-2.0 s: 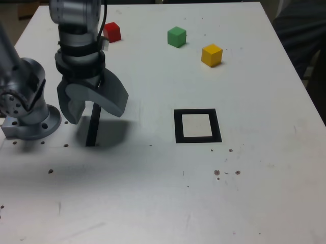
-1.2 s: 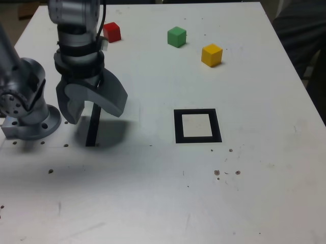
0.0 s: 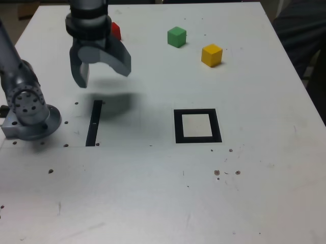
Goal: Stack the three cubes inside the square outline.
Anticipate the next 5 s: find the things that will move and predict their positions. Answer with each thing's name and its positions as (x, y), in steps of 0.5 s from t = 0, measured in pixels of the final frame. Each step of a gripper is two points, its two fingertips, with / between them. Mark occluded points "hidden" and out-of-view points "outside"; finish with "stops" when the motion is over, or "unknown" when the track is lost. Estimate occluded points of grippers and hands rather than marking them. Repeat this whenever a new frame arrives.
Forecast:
red cube: (112, 32) (112, 32) (112, 32) (112, 32) (112, 32) (112, 32) (111, 32) (111, 32) (111, 33) (120, 39) (130, 46)
gripper: (129, 86)/(88, 83) (127, 60)/(88, 60) (128, 47)/(92, 48) (130, 42)/(97, 43) (125, 36)/(94, 37) (126, 37)/(97, 37) (120, 38)/(102, 37) (111, 39)/(103, 38) (112, 39)/(104, 39) (120, 37)/(112, 37) (133, 51)/(123, 50)

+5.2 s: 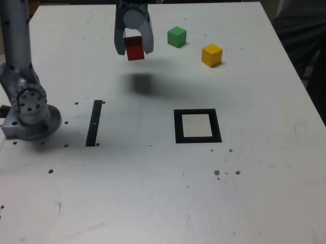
red cube: (134, 48) (152, 70) (170, 92) (183, 107) (193, 118) (197, 121) stops
gripper: (138, 55)/(128, 54) (153, 75)/(142, 74) (173, 99)/(162, 97) (187, 115)/(175, 113) (196, 124)/(183, 122) (226, 130)/(183, 123) (217, 109)/(173, 105) (209, 81)/(168, 75) (205, 61)/(167, 54) (209, 51)/(176, 37) (215, 55)/(187, 38)

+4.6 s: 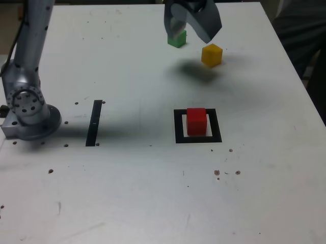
yellow cube: (212, 55) (212, 55) (212, 55) (212, 55) (210, 55) (207, 55) (200, 54) (189, 56) (180, 65) (185, 79) (190, 93)
gripper: (210, 52)/(178, 37) (217, 55)/(189, 39) (218, 65)/(192, 48) (217, 71)/(197, 57) (209, 65)/(200, 59) (210, 66)/(201, 60) (208, 63)/(197, 58) (191, 65)/(179, 60) (184, 79)/(170, 74) (186, 95)/(172, 91) (193, 108)/(178, 105)

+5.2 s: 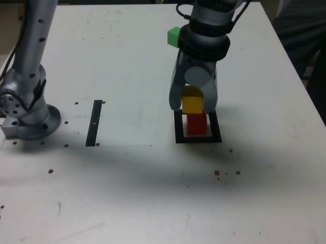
yellow cube: (193, 99) (197, 104) (199, 108) stops
gripper: (196, 111)/(181, 108) (204, 116)/(186, 112) (229, 123)/(185, 114) (223, 99)/(178, 94) (206, 71)/(164, 66) (186, 50)/(148, 41) (186, 33)/(152, 20) (189, 28)/(158, 15) (191, 38)/(164, 24) (189, 47)/(165, 34) (177, 44)/(167, 38)

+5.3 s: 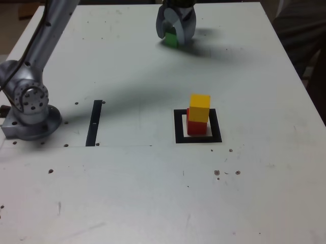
green cube: (174, 37) (176, 38) (175, 36) (172, 34) (170, 41) (172, 56) (178, 71) (187, 80) (195, 87) (199, 90) (201, 91)
gripper: (177, 45)/(168, 40) (181, 47)/(171, 43) (183, 42)/(172, 38) (178, 44)/(166, 39) (179, 52)/(164, 47) (182, 68)/(166, 64) (188, 82)/(171, 77) (199, 93)/(181, 88) (207, 99)/(185, 92) (235, 104)/(189, 92) (231, 99)/(184, 88)

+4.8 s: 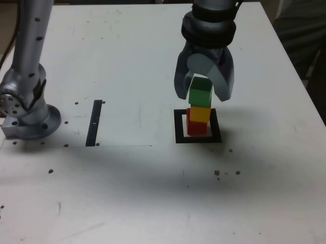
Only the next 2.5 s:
gripper: (233, 106)/(187, 93) (219, 87)/(171, 78) (171, 92)/(124, 84) (134, 120)/(89, 111) (123, 126)/(79, 120) (119, 117)/(76, 112)

